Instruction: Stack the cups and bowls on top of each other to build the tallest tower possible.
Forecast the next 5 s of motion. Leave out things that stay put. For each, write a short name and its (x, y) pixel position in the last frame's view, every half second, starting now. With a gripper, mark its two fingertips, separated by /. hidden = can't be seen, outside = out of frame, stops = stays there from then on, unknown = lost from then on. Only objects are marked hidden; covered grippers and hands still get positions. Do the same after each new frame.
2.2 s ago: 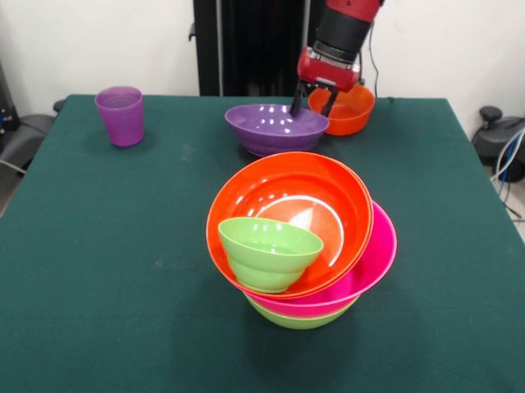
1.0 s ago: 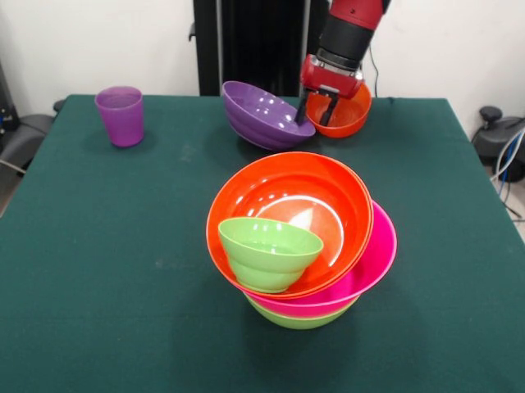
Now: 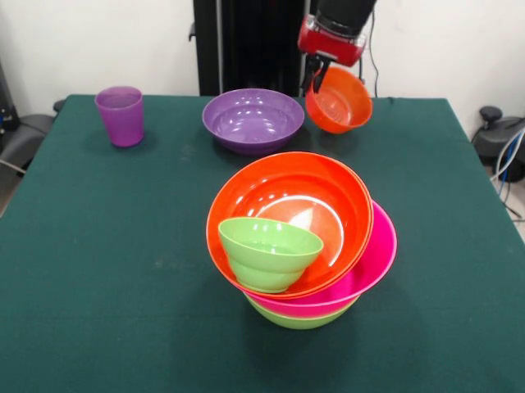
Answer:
small orange bowl: (339, 100) (351, 78) (362, 41) (336, 22) (291, 33) (276, 80) (278, 126) (275, 144) (270, 159) (269, 176) (271, 183)
small green bowl: (269, 253) (269, 253) (269, 253) (269, 253) (269, 253) (269, 253) (259, 230) (260, 212) (264, 212) (264, 215) (263, 218)
large orange bowl: (289, 223) (289, 223) (289, 223) (289, 223) (289, 223) (289, 223) (290, 215) stops
red gripper with black fingers: (304, 92)/(316, 93) (316, 69)/(326, 70) (325, 31)/(335, 33) (293, 5)/(304, 5) (242, 7)/(256, 9) (225, 60)/(243, 64) (233, 113)/(253, 112) (232, 136)/(252, 134) (226, 151)/(246, 150) (221, 169)/(244, 168) (210, 177)/(249, 180)

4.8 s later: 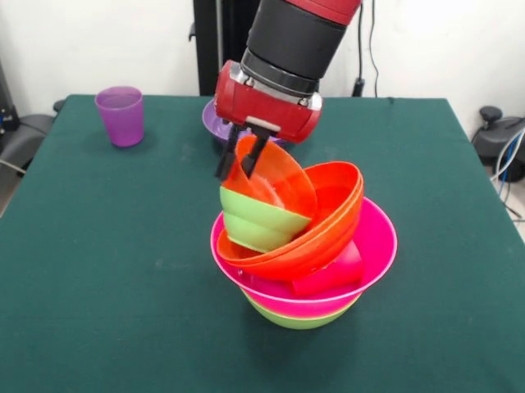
red gripper with black fingers: (221, 179)/(246, 176) (200, 175)/(252, 184) (206, 154)/(255, 168) (199, 35)/(253, 55) outside outside (274, 50)/(321, 54) (277, 55)/(319, 59) (253, 43)/(291, 49) (236, 37)/(271, 45) (274, 86)/(307, 91)

